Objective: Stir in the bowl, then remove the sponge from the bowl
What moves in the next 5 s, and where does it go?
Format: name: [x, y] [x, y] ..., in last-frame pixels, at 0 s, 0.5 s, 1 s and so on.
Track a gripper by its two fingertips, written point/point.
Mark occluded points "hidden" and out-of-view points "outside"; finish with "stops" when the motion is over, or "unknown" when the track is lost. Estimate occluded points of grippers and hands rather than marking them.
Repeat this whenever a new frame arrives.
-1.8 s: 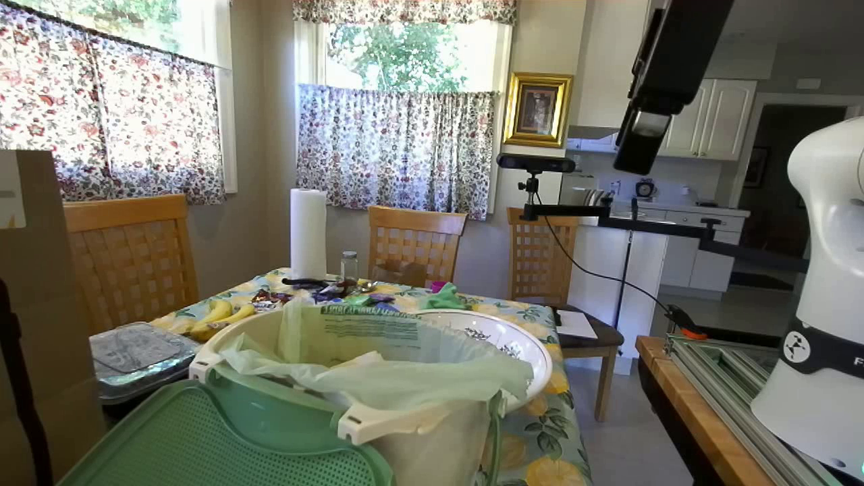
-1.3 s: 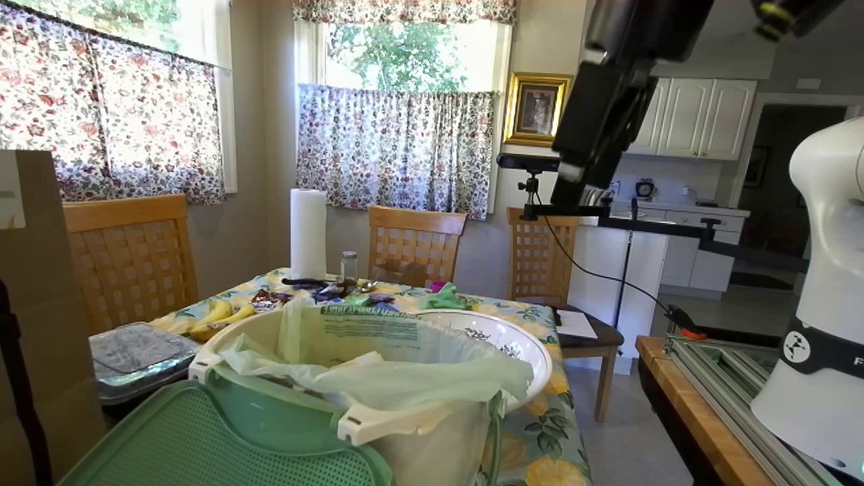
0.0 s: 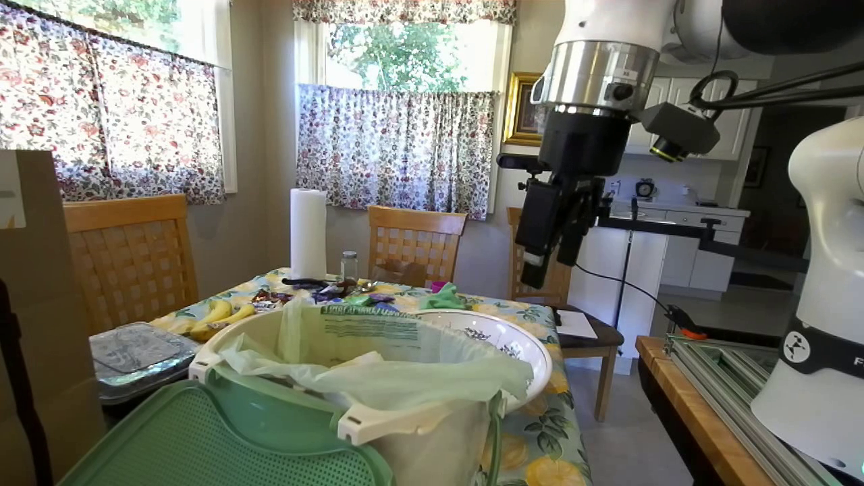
gripper: [560, 261]/[529, 281] [554, 267]/[516, 284] [527, 302]/[503, 323] [526, 319]/[506, 342] [527, 325]/[513, 352] [509, 326]/[501, 355] [485, 322]/[474, 349] [461, 351]/[444, 372] [448, 337]/[429, 357] [434, 338]/[412, 355] [440, 354]/[415, 369]

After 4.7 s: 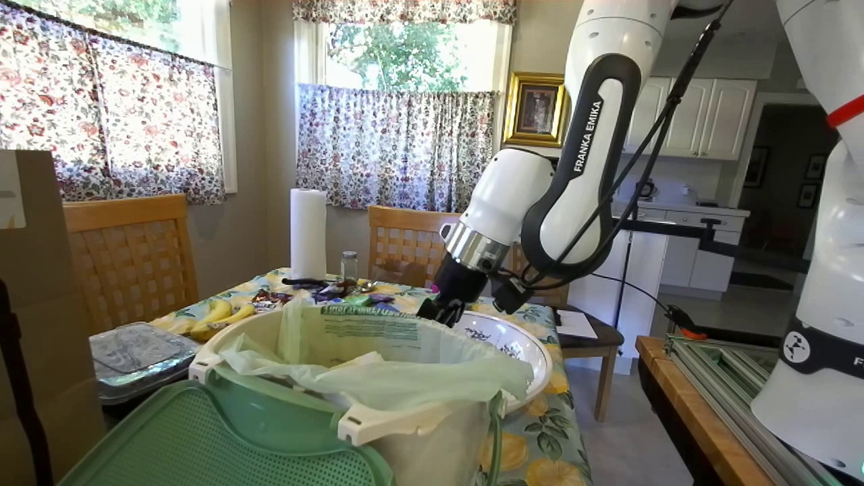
gripper: [433, 343]/[410, 359] [446, 359]/[419, 373] [460, 357]/[431, 370] [488, 343]/[467, 367] [478, 341]/[458, 369] [469, 350]/[446, 375] [464, 354]/[437, 378] [460, 352]/[432, 375] [455, 355]/[425, 376] [457, 367]/[429, 388] [449, 378]/[438, 386]

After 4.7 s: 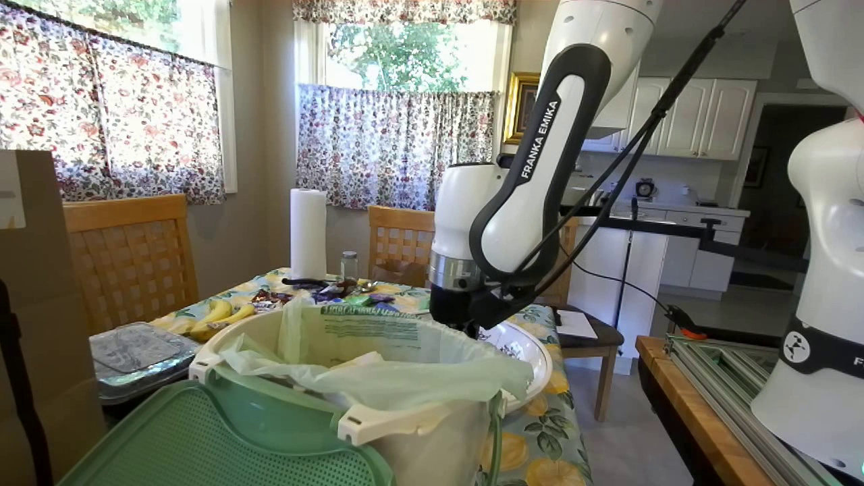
gripper: [453, 372]/[433, 388] [450, 385]/[448, 387] [457, 388]/[457, 389] [471, 368]/[461, 381] [479, 349]/[462, 380] [481, 343]/[462, 377] [483, 330]/[465, 364] [485, 329]/[466, 364] [485, 329]/[466, 363] [492, 328]/[475, 363] [486, 327]/[466, 358]

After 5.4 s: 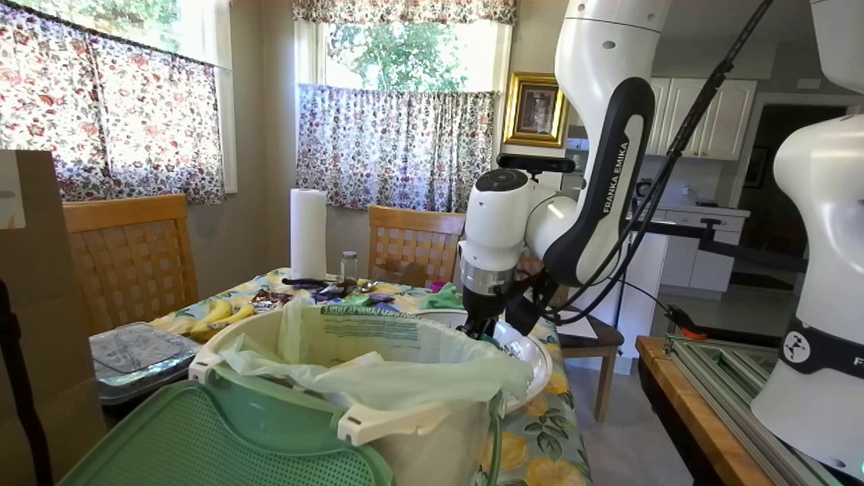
gripper: [485, 334]/[464, 363] [479, 346]/[468, 362] [474, 349]/[473, 351] [470, 349]/[469, 351] [453, 347]/[451, 349] [453, 348]/[442, 360] [463, 350]/[440, 378] [471, 351]/[452, 382] [459, 352]/[450, 369] [457, 357]/[453, 365] [441, 365]/[438, 371]

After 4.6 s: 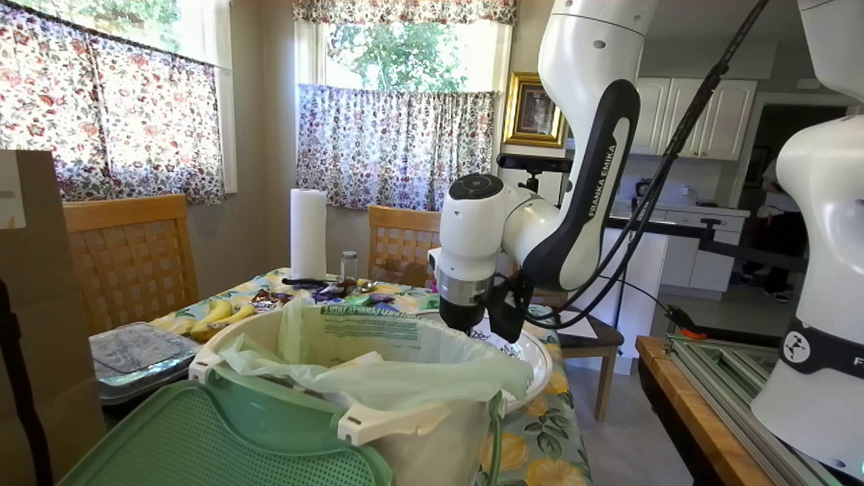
gripper: [455, 358]/[452, 365] [437, 369]/[434, 374] [422, 384]/[420, 387] [434, 392]/[431, 395] [465, 393]/[463, 397] [486, 379]/[485, 384] [477, 363]/[475, 367] [455, 366]/[452, 369] [442, 385]/[439, 387] [478, 384]/[475, 387] [493, 366]/[491, 370]

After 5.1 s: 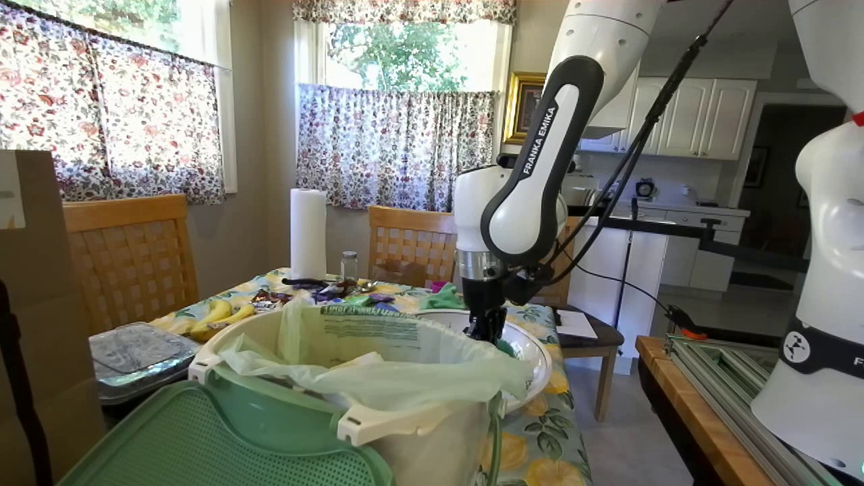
green round sponge: [491, 356] [471, 355] hidden hidden [495, 363] [484, 358] hidden hidden hidden [473, 352] [477, 329]
gripper: [489, 363]/[486, 366] [465, 360]/[462, 362] [441, 376]/[437, 378] [453, 387]/[450, 390] [490, 375]/[488, 378] [485, 363]/[482, 366] [454, 360]/[451, 363] [434, 376]/[430, 378] [441, 382]/[438, 384] [467, 362]/[464, 365] [472, 332]/[469, 335]

